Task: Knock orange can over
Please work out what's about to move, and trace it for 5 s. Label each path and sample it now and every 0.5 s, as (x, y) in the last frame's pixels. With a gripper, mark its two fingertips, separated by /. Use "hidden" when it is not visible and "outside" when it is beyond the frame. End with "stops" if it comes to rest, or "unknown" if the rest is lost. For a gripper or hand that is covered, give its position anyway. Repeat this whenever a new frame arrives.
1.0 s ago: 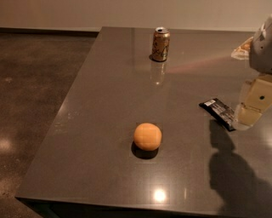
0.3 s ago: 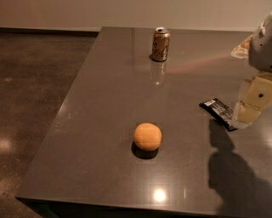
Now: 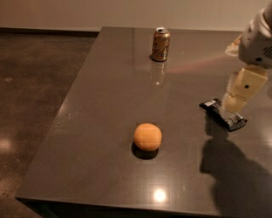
robot gripper: (225, 115)/(227, 52) (205, 97)/(218, 46) (189, 84)/(206, 42) (174, 74)/(192, 40) (159, 64)/(178, 37) (154, 58)/(172, 36) (150, 53)/(166, 34) (146, 48)/(161, 32) (145, 45)/(161, 30) (149, 44)/(160, 31) (155, 41)/(159, 33)

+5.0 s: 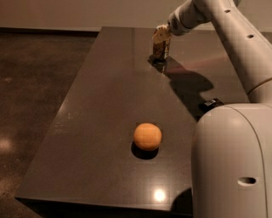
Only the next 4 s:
orange can: (162, 42) (166, 41) (169, 45) (171, 52) (171, 59) (171, 66) (172, 73) (172, 76) (171, 76)
robot gripper: (155, 41)/(159, 33) (159, 40)/(163, 32) (163, 44)/(166, 35) (165, 52)/(167, 42) (165, 61)/(167, 50) (165, 69)/(168, 57) (166, 77)/(168, 64) (166, 81)/(168, 68) (165, 83)/(167, 69)

